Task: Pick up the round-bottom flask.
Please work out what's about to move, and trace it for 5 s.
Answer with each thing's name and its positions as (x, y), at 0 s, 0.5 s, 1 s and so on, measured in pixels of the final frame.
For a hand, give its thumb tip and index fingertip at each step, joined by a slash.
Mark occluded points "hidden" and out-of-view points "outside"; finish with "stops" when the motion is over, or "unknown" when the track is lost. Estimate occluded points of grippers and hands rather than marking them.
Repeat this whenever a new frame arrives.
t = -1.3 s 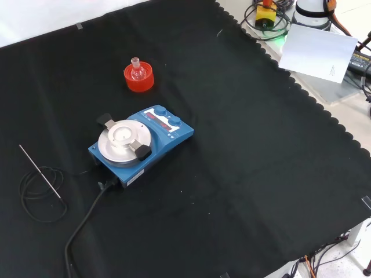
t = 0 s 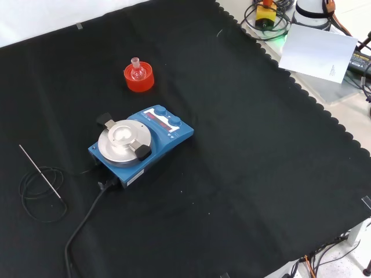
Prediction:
white five-fingered robot hand: outside outside (152, 12)/(123, 5) (149, 20)/(121, 12) (146, 31)/(119, 21) (147, 42)/(121, 33) (149, 53)/(126, 46) (151, 63)/(129, 56) (149, 64)/(128, 57) (147, 65)/(128, 58) (145, 66)/(128, 59)

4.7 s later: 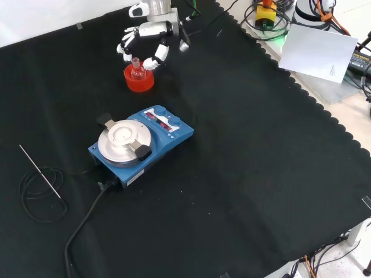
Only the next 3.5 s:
clear glass round-bottom flask: (138, 71) (138, 71) (138, 71) (138, 70) (137, 69) (137, 66) (136, 61) (132, 54)
white five-fingered robot hand: (146, 66)/(129, 59) (145, 67)/(128, 60) (144, 67)/(129, 61) (143, 67)/(131, 61) (142, 67)/(131, 60) (141, 65)/(131, 58) (141, 59)/(129, 54) (137, 52)/(125, 46)

